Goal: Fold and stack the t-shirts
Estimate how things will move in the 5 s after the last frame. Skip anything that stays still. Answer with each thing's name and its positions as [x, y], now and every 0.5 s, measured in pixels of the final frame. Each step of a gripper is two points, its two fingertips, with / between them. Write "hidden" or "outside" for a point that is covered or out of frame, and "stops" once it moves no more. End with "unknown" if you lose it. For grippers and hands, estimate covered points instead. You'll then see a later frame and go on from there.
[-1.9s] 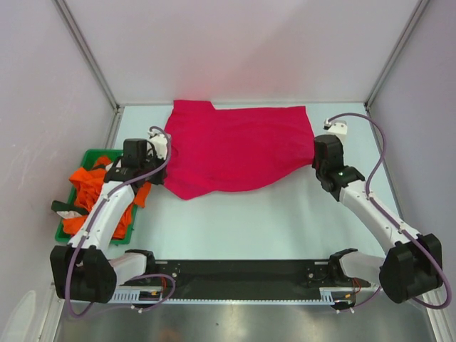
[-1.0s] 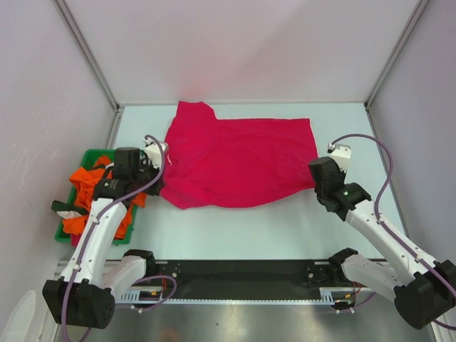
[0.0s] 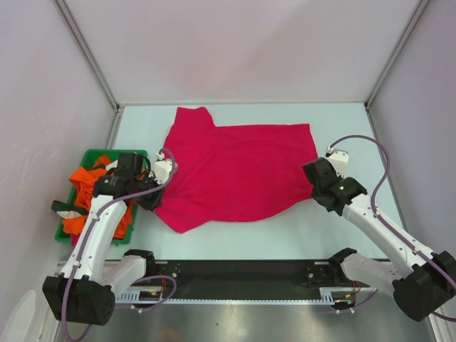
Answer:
crimson t-shirt: [231, 170] [231, 168] [232, 165] [234, 161] [235, 158] stops
robot's left gripper: [160, 204]/[160, 204] [161, 200]/[161, 200] [163, 192]/[163, 192] [161, 181]/[161, 181] [160, 172]/[160, 172] [161, 167]/[161, 167] [154, 160]/[169, 165] [162, 161]/[176, 165] [174, 175]/[186, 179] [174, 178]/[186, 181] [176, 180]/[187, 183]
robot's right gripper: [324, 192]/[324, 192] [326, 189]/[326, 189] [330, 184]/[330, 184] [326, 171]/[326, 171] [324, 171]/[324, 171] [320, 166]/[320, 166] [310, 159]/[331, 165] [279, 161]/[301, 163] [260, 172]/[283, 171] [257, 176]/[266, 175] [273, 169]/[283, 170]

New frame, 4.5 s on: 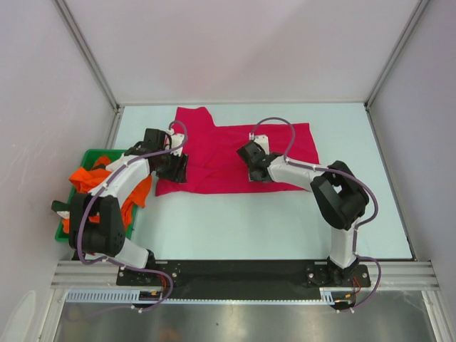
robot's left gripper: [174, 178]/[186, 181] [176, 180]/[187, 183] [178, 189]/[188, 191] [177, 192]/[187, 195] [177, 195]/[187, 198] [179, 177]/[189, 180] [177, 173]/[188, 176] [168, 169]/[181, 172] [163, 175]/[174, 175] [168, 174]/[171, 174] [169, 164]/[169, 164]
robot's right gripper: [257, 176]/[266, 175] [275, 168]/[286, 169] [286, 175]/[297, 177] [292, 181]/[304, 184] [296, 187]/[308, 190] [295, 165]/[310, 169] [271, 174]/[286, 175] [269, 174]/[284, 174] [269, 173]/[284, 173] [270, 176]/[285, 176] [269, 177]/[283, 177]

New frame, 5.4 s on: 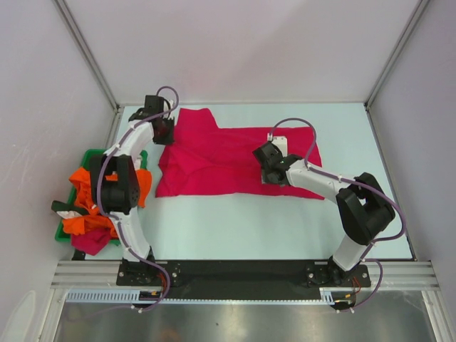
robot's left gripper: [171, 144]/[171, 144] [174, 140]/[182, 141] [173, 147]/[181, 148] [175, 168]/[183, 169] [189, 169]/[196, 171] [186, 167]/[193, 168] [191, 168]/[191, 168] [191, 167]/[191, 167] [195, 141]/[195, 141] [201, 141]/[204, 141] [186, 138]/[197, 141]
robot's right gripper: [270, 178]/[283, 178] [270, 179]/[284, 179] [252, 167]/[262, 165] [223, 161]/[230, 159] [250, 174]/[257, 173] [267, 167]/[275, 167] [271, 171]/[278, 171] [273, 174]/[276, 174] [274, 174]/[274, 174] stops

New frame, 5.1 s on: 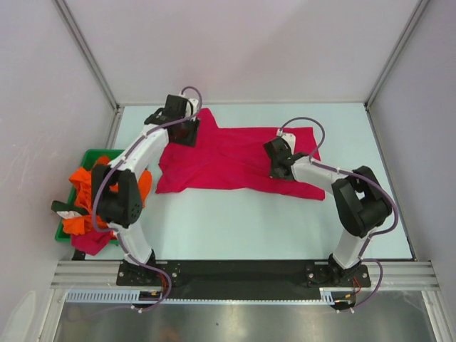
crimson t-shirt: [237, 156] [246, 157] [246, 157] [247, 157] [244, 159] [243, 160] [242, 160] [242, 160] [242, 161] [241, 162] [241, 164]
robot's left gripper: [184, 143]/[195, 145] [178, 169]/[187, 172] [181, 169]/[189, 171] [190, 174]/[198, 176] [179, 181]/[187, 183] [172, 183]/[179, 184] [174, 170]/[183, 171] [179, 184]/[186, 186] [180, 171]/[187, 172] [180, 180]/[186, 181] [176, 190]/[182, 192]
robot's right gripper: [279, 173]/[279, 173] [296, 172]/[297, 173] [292, 161]/[305, 164] [300, 169]/[311, 173] [305, 178]/[315, 182] [309, 177]/[318, 183] [309, 164]/[320, 169] [314, 187]/[324, 191] [301, 167]/[312, 171] [302, 172]/[311, 175] [306, 180]/[316, 184]

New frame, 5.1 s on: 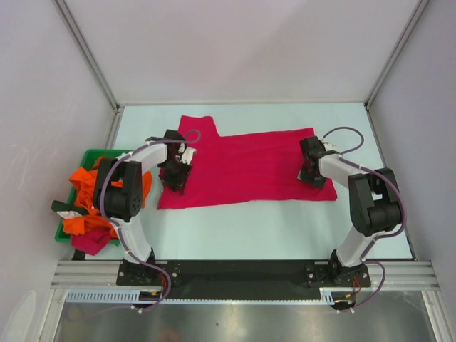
crimson t-shirt: [241, 165] [241, 174] stops
robot's left gripper: [175, 191]/[182, 194] [174, 199]/[180, 201] [173, 151]/[182, 154] [179, 134]/[186, 135] [177, 117]/[186, 119] [178, 124]/[189, 127] [180, 127]/[190, 129] [178, 129]/[190, 131] [187, 154]/[197, 156] [190, 145]/[200, 147] [191, 158]/[200, 159]
robot's right gripper: [306, 182]/[316, 186] [308, 196]/[319, 200] [307, 154]/[321, 160] [299, 141]/[312, 145] [290, 143]/[303, 145] [289, 143]/[302, 145] [289, 150]/[301, 152] [282, 153]/[293, 154] [279, 163]/[288, 165] [283, 158]/[293, 160] [287, 155]/[296, 158]

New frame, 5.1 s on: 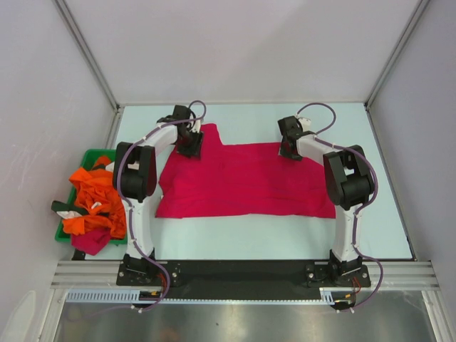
robot's left gripper: [191, 158]/[200, 159] [188, 166]/[197, 167] [188, 163]/[198, 165] [180, 170]/[190, 173] [180, 189]/[190, 192] [182, 204]/[191, 206] [182, 208]/[191, 211] [186, 181]/[195, 185] [188, 127]/[198, 129] [160, 140]/[173, 140] [155, 170]/[171, 172]
robot's right gripper: [287, 155]/[296, 158] [291, 166]/[300, 169] [292, 165]/[303, 168] [286, 171]/[298, 174] [277, 196]/[289, 198] [277, 202]/[288, 205] [276, 205]/[286, 209] [277, 188]/[289, 192] [282, 149]/[294, 151] [280, 143]/[293, 145] [272, 148]/[286, 149]

